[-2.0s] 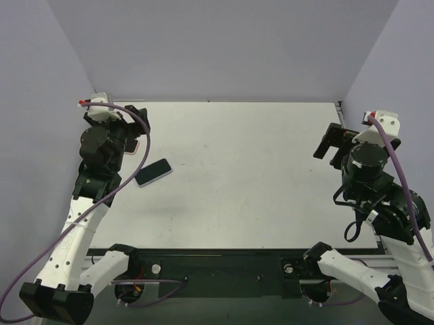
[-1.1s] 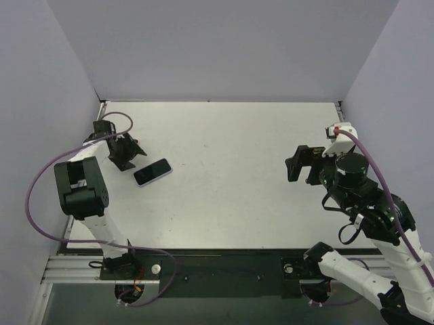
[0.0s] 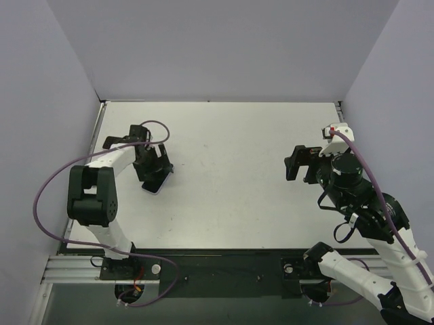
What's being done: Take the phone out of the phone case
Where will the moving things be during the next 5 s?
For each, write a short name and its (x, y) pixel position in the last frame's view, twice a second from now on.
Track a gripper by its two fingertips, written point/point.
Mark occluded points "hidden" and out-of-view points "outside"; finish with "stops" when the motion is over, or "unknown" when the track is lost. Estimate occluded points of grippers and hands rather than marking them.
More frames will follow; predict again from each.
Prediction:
black smartphone: (157, 177) (157, 177) (157, 177) (165, 178) (170, 179) (183, 178) (197, 181) (210, 183) (230, 179) (234, 168) (227, 166)
lavender phone case: (157, 177) (157, 177) (157, 177) (165, 179) (170, 179) (184, 178) (198, 181) (211, 183) (231, 179) (234, 168) (227, 166)
robot's left gripper: (153, 180)/(171, 172) (147, 164)/(167, 163) (149, 173)/(167, 171) (157, 179)/(176, 180) (160, 179)/(177, 180) (176, 174)/(192, 168) (195, 190)/(205, 176) (207, 190)/(217, 177) (209, 169)/(219, 162) (207, 162)/(213, 156) (222, 154)/(223, 152)
robot's right gripper: (285, 159)/(317, 156) (281, 159)/(312, 156) (278, 161)/(308, 157) (280, 161)/(310, 157) (266, 165)/(295, 163) (234, 192)/(256, 186) (206, 193)/(223, 187) (216, 194)/(219, 193) (235, 190)/(237, 189) (239, 178)/(240, 178) (231, 178)/(231, 178)

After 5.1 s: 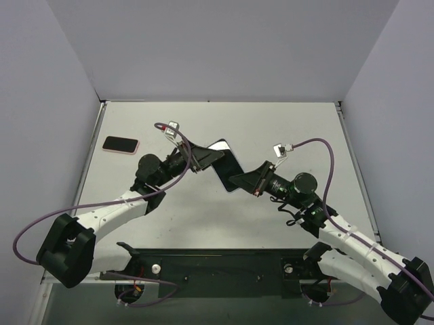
black smartphone: (227, 166) (224, 167) (217, 169) (212, 163) (211, 162) (212, 160) (213, 159) (211, 162) (214, 166) (215, 169) (212, 180)
lavender phone case: (227, 166) (224, 167) (217, 169) (212, 163) (211, 162) (212, 160) (213, 160) (211, 162) (214, 166) (215, 169) (213, 180)
robot's left gripper: (223, 154)/(223, 152) (222, 155)/(222, 154) (214, 155)/(213, 154) (208, 150)/(207, 149) (207, 149)/(207, 148) (211, 150)/(210, 149) (209, 142)/(208, 141) (202, 149)/(203, 148) (208, 153)/(209, 153) (211, 155)/(211, 154) (210, 170)/(210, 170)
robot's right gripper: (230, 178)/(230, 178) (227, 185)/(231, 182) (216, 191)/(219, 187) (212, 192)/(215, 189) (213, 188)/(215, 187) (216, 190)/(217, 188) (217, 179)/(219, 177) (229, 193)/(235, 183) (229, 188)/(231, 184) (231, 194)/(231, 193) (224, 192)/(225, 186)

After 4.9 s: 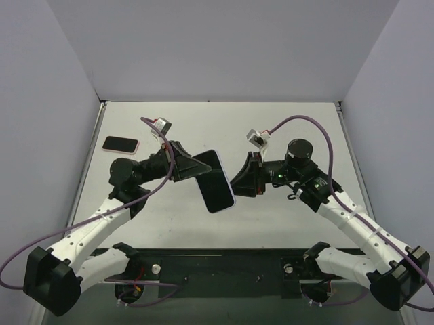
black smartphone: (213, 181) (206, 175) (206, 176) (206, 178) (205, 183) (202, 190) (204, 174) (204, 167) (204, 162) (207, 162) (215, 165)
lavender phone case: (214, 181) (206, 175) (206, 176) (206, 178) (206, 183) (203, 190) (204, 174) (204, 167) (204, 162) (207, 162) (215, 165)
robot's left gripper: (212, 166)/(211, 166) (204, 162)/(204, 162) (204, 162)/(204, 162) (205, 164)/(204, 164) (205, 168)/(204, 169) (206, 177)/(205, 177) (209, 157)/(209, 157) (202, 152)/(202, 151) (203, 151)/(203, 149) (204, 148)/(204, 146) (218, 156)/(218, 155)
robot's right gripper: (225, 192)/(225, 189) (232, 199)/(235, 191) (223, 195)/(224, 191) (222, 202)/(222, 198) (222, 207)/(222, 205) (217, 213)/(217, 210) (222, 187)/(226, 184) (237, 174)/(246, 174) (218, 179)/(223, 181) (217, 177)/(221, 179) (217, 174)/(219, 176)

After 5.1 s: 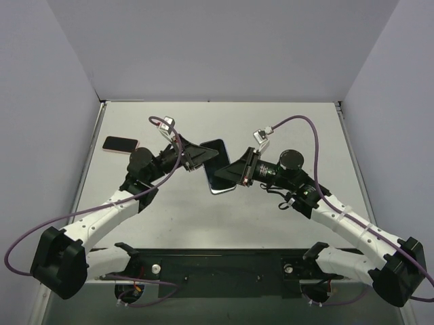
black smartphone: (218, 167) (220, 164) (226, 159) (224, 161) (227, 167) (238, 173) (257, 183) (265, 188) (265, 188) (264, 193) (262, 204)
lavender phone case: (218, 167) (220, 164) (226, 159) (225, 155) (221, 160) (211, 179) (206, 196) (188, 217) (187, 224) stops
robot's left gripper: (219, 153)/(219, 153) (219, 167)/(219, 165) (214, 171)/(214, 171) (219, 168)/(220, 168) (205, 164)/(206, 163) (201, 185)/(203, 183) (201, 202)/(203, 202) (182, 224)/(184, 224) (179, 234)/(181, 233) (171, 236)/(179, 233) (163, 224)/(180, 217)
robot's right gripper: (215, 174)/(216, 174) (218, 171)/(218, 172) (223, 164)/(223, 165) (222, 165)/(222, 166) (223, 179)/(223, 179) (235, 181)/(237, 181) (254, 190)/(256, 190) (263, 194)/(265, 194) (263, 195)/(265, 195) (261, 196)/(264, 196) (260, 209)/(262, 209)

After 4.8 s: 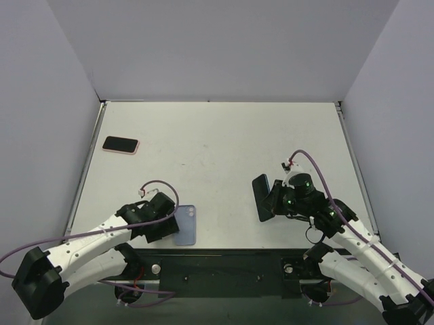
black smartphone: (263, 198) (260, 214) (257, 221) (260, 224) stops
robot's left gripper: (161, 237)/(177, 231) (171, 210)/(187, 204) (176, 203)/(191, 198) (177, 203)/(192, 198) (177, 203)/(192, 198) (177, 203)/(192, 197) (174, 202)/(189, 196) (173, 201)/(188, 195) (157, 187)/(172, 174) (133, 159)/(135, 150) (133, 124)/(133, 124)
robot's right gripper: (261, 204)/(263, 204) (257, 219)/(259, 219) (253, 227)/(255, 228) (257, 229)/(259, 230) (258, 227)/(267, 231) (264, 222)/(280, 225) (244, 226)/(245, 226) (246, 229)/(248, 229) (233, 217)/(244, 214) (242, 203)/(255, 201) (247, 200)/(260, 199)

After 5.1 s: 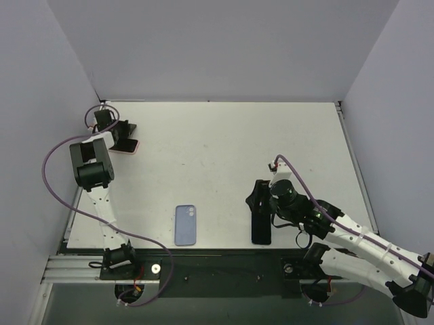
phone in pink case: (121, 145) (116, 150) (113, 152) (113, 152) (113, 152) (113, 152) (113, 152) (113, 152) (117, 154) (141, 164) (175, 162)
robot's left gripper: (134, 127)/(134, 127) (130, 145)/(130, 145) (110, 154)/(122, 141) (98, 158)/(116, 147) (105, 160)/(122, 149) (105, 165)/(121, 153) (106, 162)/(122, 151) (107, 161)/(122, 153) (109, 162)/(125, 153) (135, 177)/(150, 168) (176, 172)/(189, 160)
robot's right gripper: (248, 200)/(260, 199) (249, 201)/(261, 200) (249, 202)/(261, 201) (252, 201)/(264, 200) (256, 198)/(267, 198) (258, 197)/(269, 197) (259, 198)/(270, 197) (261, 198)/(271, 197) (261, 198)/(272, 198) (258, 197)/(269, 197) (248, 192)/(258, 194)

